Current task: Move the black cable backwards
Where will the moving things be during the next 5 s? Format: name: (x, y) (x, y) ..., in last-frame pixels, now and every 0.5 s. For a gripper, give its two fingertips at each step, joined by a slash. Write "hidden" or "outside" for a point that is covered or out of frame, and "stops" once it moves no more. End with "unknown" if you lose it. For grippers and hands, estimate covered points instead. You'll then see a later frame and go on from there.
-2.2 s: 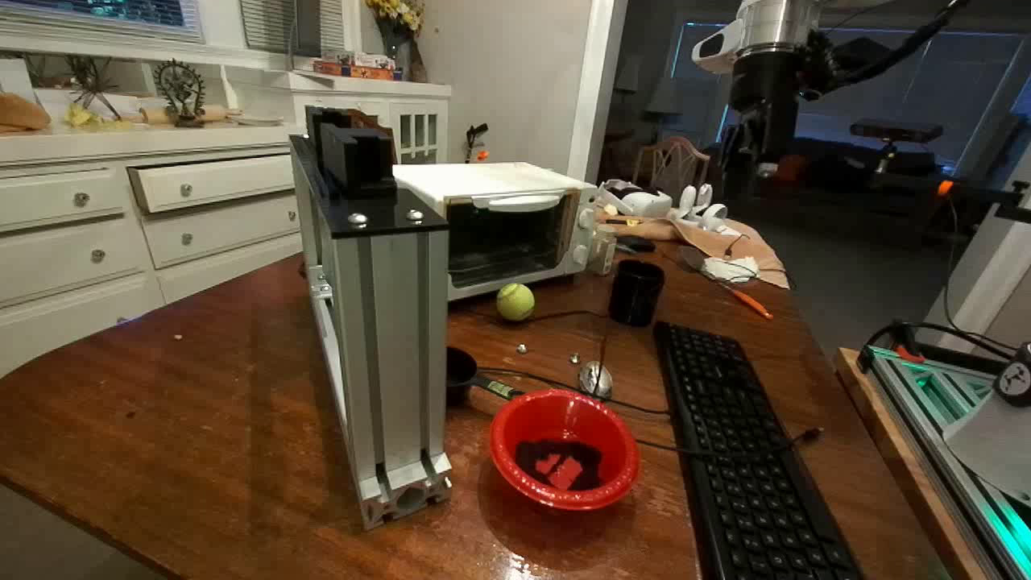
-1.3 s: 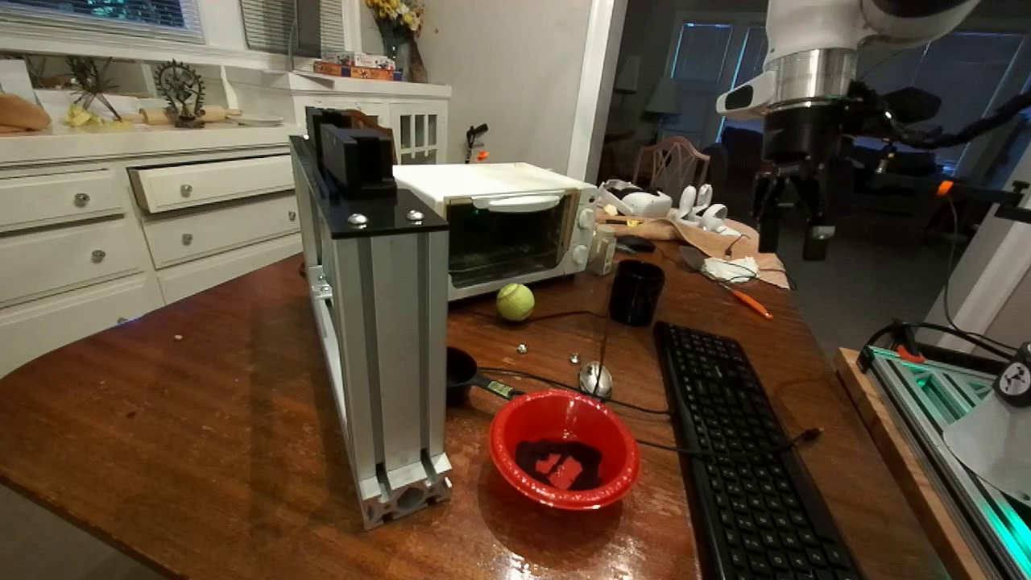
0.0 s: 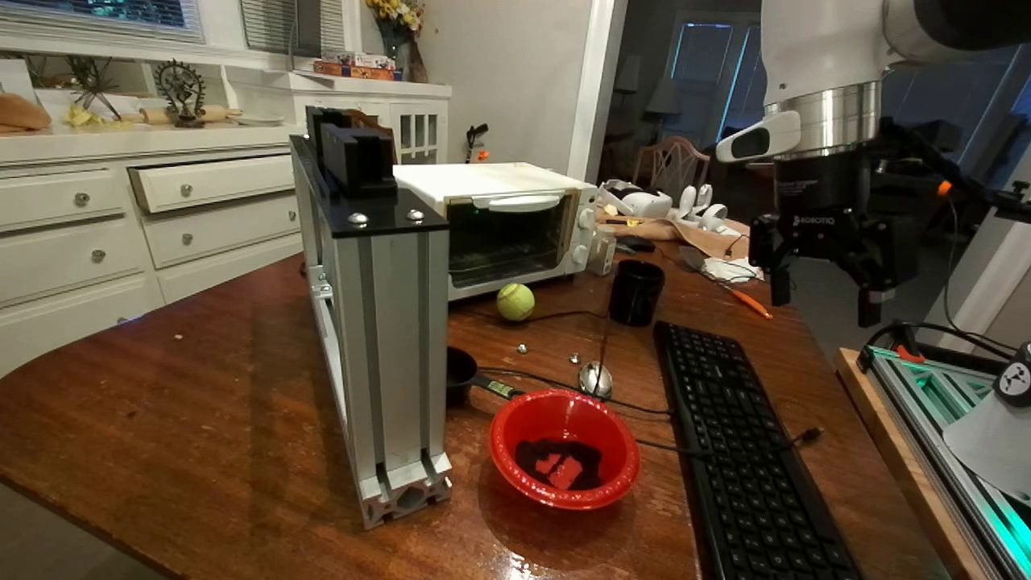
gripper: (781, 305)/(863, 324) (772, 335)/(859, 361) (719, 388)/(799, 433) (705, 432)/(779, 486) (693, 422)/(749, 478) (672, 398)/(705, 447) (677, 421)/(698, 458) (675, 439)/(689, 465) (680, 455)/(682, 460) (684, 461)/(685, 463) (677, 435)/(679, 437)

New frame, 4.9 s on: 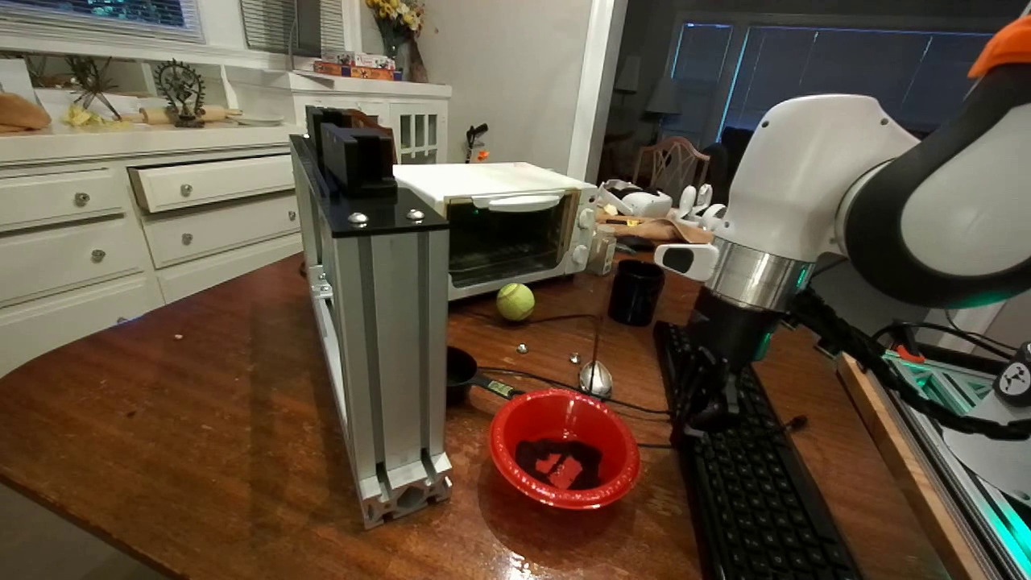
black cable: (593, 371) (606, 340) (619, 309) (624, 298) (619, 287) (599, 276) (580, 264) (559, 253) (539, 242) (524, 235) (519, 235)
gripper: (679, 446)/(680, 448) (678, 398)/(679, 400) (734, 331)/(736, 332) (826, 252)/(830, 252) (785, 217)/(788, 218) (703, 172)/(706, 172) (688, 167)/(691, 168) (621, 141)/(624, 142) (533, 109)/(535, 110) (482, 95)/(484, 96) (470, 95)/(472, 97)

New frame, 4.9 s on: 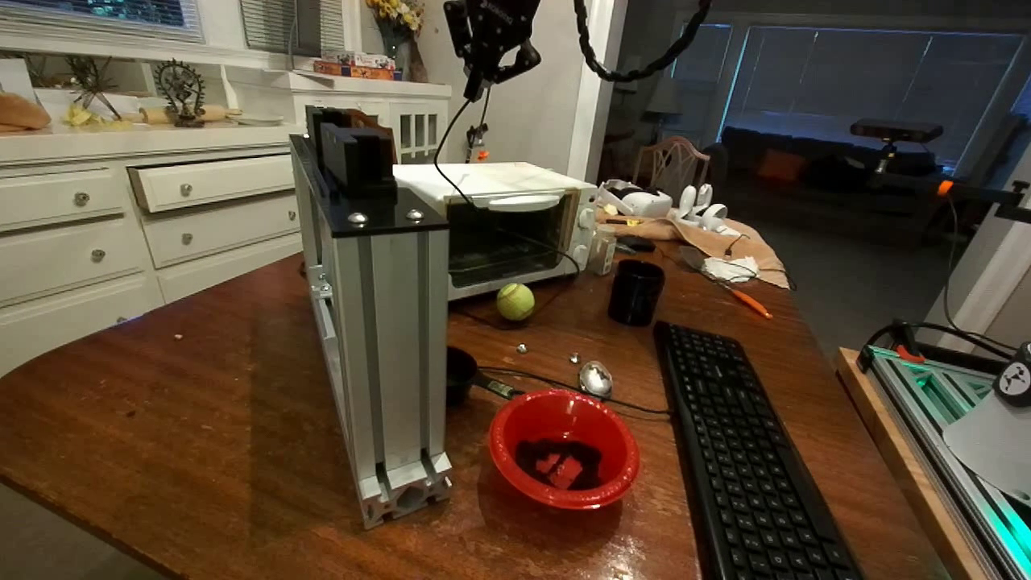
black cable: (520, 235) (505, 234) (481, 231) (470, 231) (468, 233) (467, 235) (470, 273) stops
gripper: (470, 96)/(472, 97) (438, 81)/(440, 83) (388, 81)/(390, 83) (372, 78)/(374, 79) (363, 91)/(364, 93) (357, 100)/(360, 103) (367, 67)/(390, 97) (424, 44)/(455, 81) (460, 79)/(482, 107) (488, 96)/(498, 120) (565, 140)/(574, 160)

